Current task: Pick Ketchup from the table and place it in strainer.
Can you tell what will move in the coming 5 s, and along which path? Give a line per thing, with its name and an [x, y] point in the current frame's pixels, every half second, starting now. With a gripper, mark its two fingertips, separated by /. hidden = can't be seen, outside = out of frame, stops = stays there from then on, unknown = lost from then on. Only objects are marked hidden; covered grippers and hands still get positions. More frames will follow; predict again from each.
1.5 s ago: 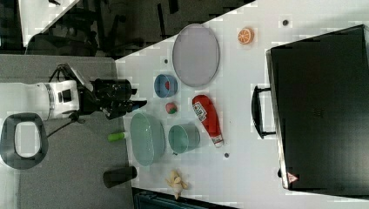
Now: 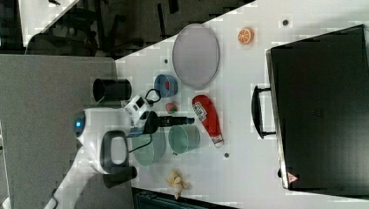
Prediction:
red ketchup bottle: [208, 119] [208, 119] [208, 118] [207, 116] [184, 116] [159, 116] [143, 125] [137, 136] [142, 137] [147, 138] [148, 139]
robot gripper: [194, 121]/[186, 120] [206, 119]/[198, 118] [212, 118]/[205, 116] [214, 117]/[207, 116] [191, 117]/[185, 116] [167, 118]/[161, 117] [150, 127]/[145, 126] [143, 140]/[138, 139] [146, 142]/[141, 140] [149, 144]/[143, 142] [148, 135]/[139, 129]

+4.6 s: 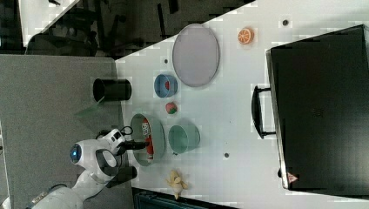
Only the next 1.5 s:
robot gripper: [149, 144]/[144, 143] [148, 134]/[138, 128] [147, 124]/[133, 113] [141, 137]/[127, 115]

